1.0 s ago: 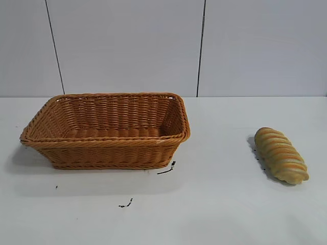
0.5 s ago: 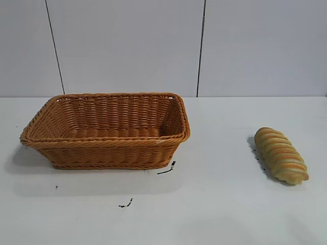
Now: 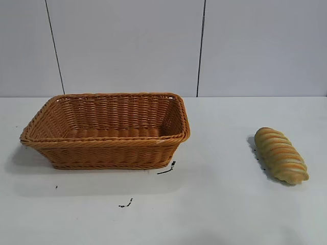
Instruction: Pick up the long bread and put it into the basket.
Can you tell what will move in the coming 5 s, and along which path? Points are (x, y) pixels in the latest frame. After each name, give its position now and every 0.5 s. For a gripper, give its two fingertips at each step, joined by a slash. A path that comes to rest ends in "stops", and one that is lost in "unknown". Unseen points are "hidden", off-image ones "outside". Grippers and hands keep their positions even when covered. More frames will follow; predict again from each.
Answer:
long striped bread: (281, 156) (281, 156) (281, 156) (281, 156) (282, 152) (285, 134) (289, 117) (272, 69) (197, 49) (128, 70) (111, 113)
black robot gripper: outside outside (275, 125)/(321, 119) (256, 152)/(300, 150) (257, 152)/(298, 149) (268, 135)/(297, 131) (279, 118)/(297, 113) (261, 69)/(279, 63) (188, 52)/(201, 44) (124, 78)/(133, 70) (112, 123)/(118, 114)

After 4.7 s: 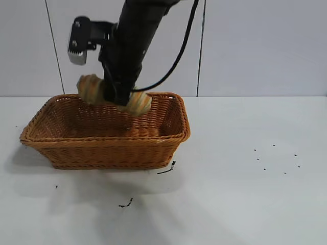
long striped bread: (114, 95) (108, 127) (105, 135) stops
black robot gripper: (115, 104)/(122, 96) (109, 137)/(115, 128) (102, 127)/(110, 115) (108, 77)/(138, 69) (145, 47)/(186, 42) (214, 46)/(253, 44) (247, 43)/(292, 43) (279, 34)/(320, 36) outside outside outside

